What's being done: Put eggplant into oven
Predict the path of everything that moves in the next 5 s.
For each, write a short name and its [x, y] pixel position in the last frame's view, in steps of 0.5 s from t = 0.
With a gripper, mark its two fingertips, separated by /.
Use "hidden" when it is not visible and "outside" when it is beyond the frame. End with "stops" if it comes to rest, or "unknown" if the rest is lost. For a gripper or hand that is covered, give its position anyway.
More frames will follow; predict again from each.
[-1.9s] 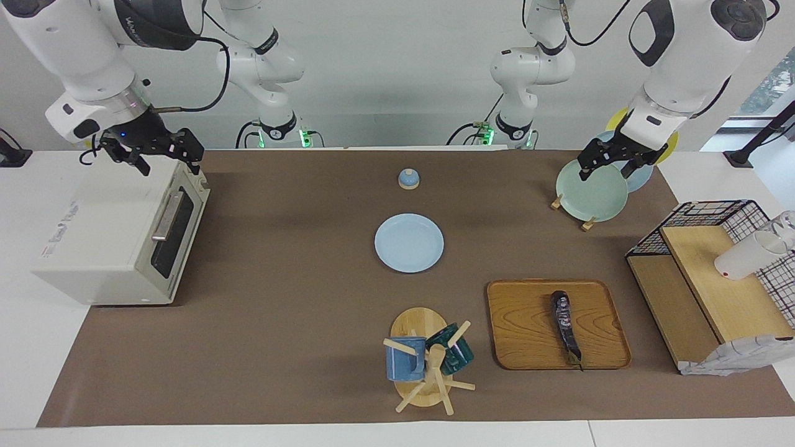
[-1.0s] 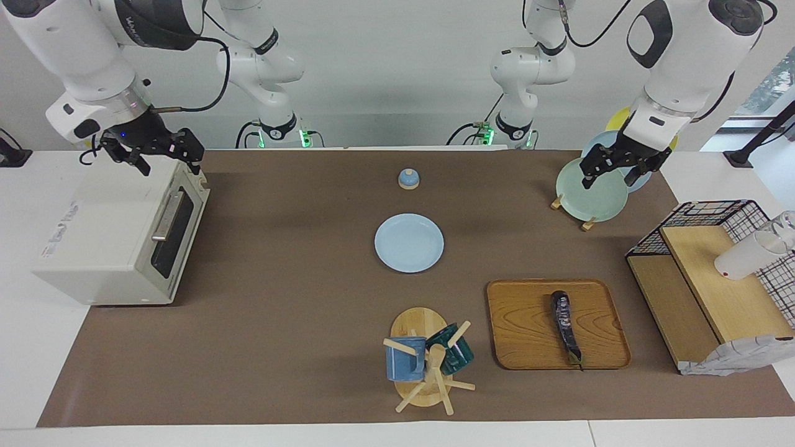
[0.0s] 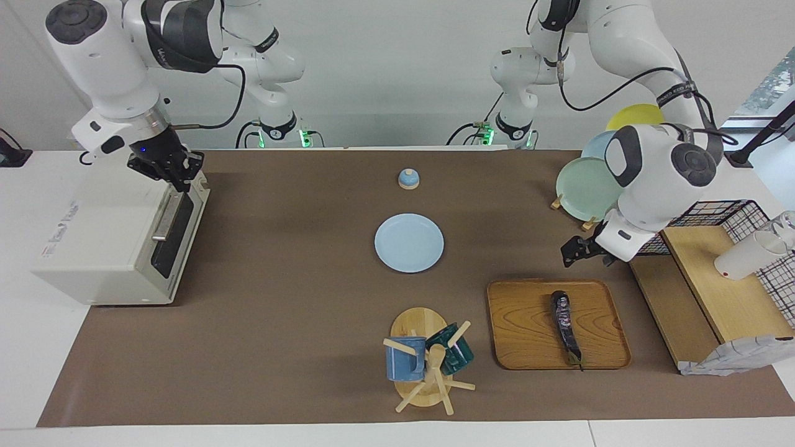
dark purple eggplant: [565, 327] [565, 327] [565, 327] [566, 326] [573, 313] [496, 245] [427, 230] [414, 242] stops
oven door with window: [173, 232] [173, 232] [173, 232] [184, 236] [203, 245] [211, 250] stops
robot's left gripper: [564, 281]/[599, 280] [550, 305]/[585, 304] [541, 300]/[575, 303] [548, 301]/[570, 303] [559, 267]/[576, 267] [478, 212]/[494, 212] [403, 210]/[418, 212] [403, 223]/[417, 225] [405, 218]/[435, 222] [511, 220]/[547, 223] [579, 222]/[616, 222]
robot's right gripper: [179, 190]/[179, 190] [171, 199]/[171, 199] [174, 207]/[174, 207] [210, 215]/[210, 215] [242, 236]/[242, 236] [251, 245]/[252, 245] [262, 249]/[263, 249] [292, 247]/[292, 247] [289, 247]/[298, 248] [358, 229]/[367, 229] [441, 242]/[458, 241]

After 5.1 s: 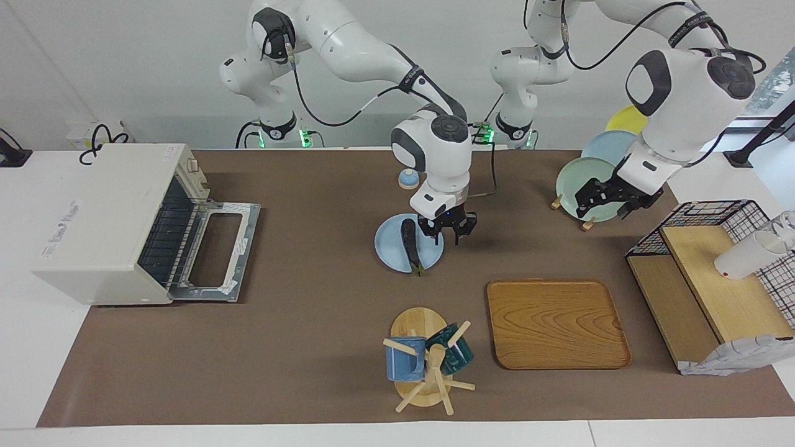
dark purple eggplant: [411, 245] [411, 245] [411, 245] [405, 236] [378, 236] [287, 232] [207, 226] [166, 232] [162, 231] [169, 232] [171, 231]
light blue plate: [409, 242] [409, 242] [409, 242] [406, 237] [381, 238] [289, 233] [212, 224] [172, 230] stops
robot's left gripper: [584, 214]/[622, 214] [586, 177]/[626, 177] [580, 178]/[620, 178] [581, 177]/[622, 178] [583, 179]/[624, 179] stops
robot's right gripper: [436, 245]/[454, 244] [430, 243]/[447, 242] [433, 240]/[449, 238] [437, 238]/[440, 237] [411, 235]/[412, 235] [327, 230]/[328, 230] [232, 217]/[233, 217] [202, 225]/[203, 225] [197, 224]/[204, 224] [204, 219]/[219, 218] [260, 236]/[261, 236]

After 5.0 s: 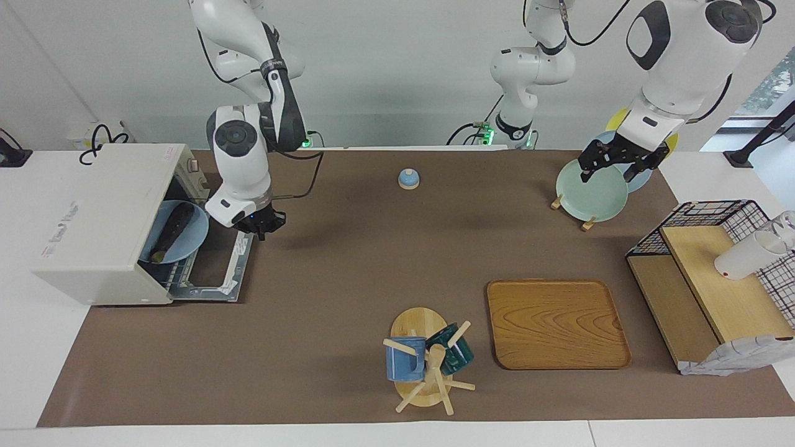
light blue plate: [170, 231] [170, 231] [170, 231] [171, 230] [161, 230] [146, 231] stops
oven door with window: [215, 252] [215, 252] [215, 252] [210, 248] [196, 242] [173, 232] stops
robot's right gripper: [261, 237]/[261, 237] [262, 249]/[263, 249] [253, 249]/[254, 249] [248, 247]/[248, 247] [193, 224]/[193, 223] [171, 198]/[178, 198] [166, 168]/[188, 165] [153, 166]/[198, 166] [153, 164]/[199, 164] [151, 167]/[197, 166] [145, 167]/[191, 167]

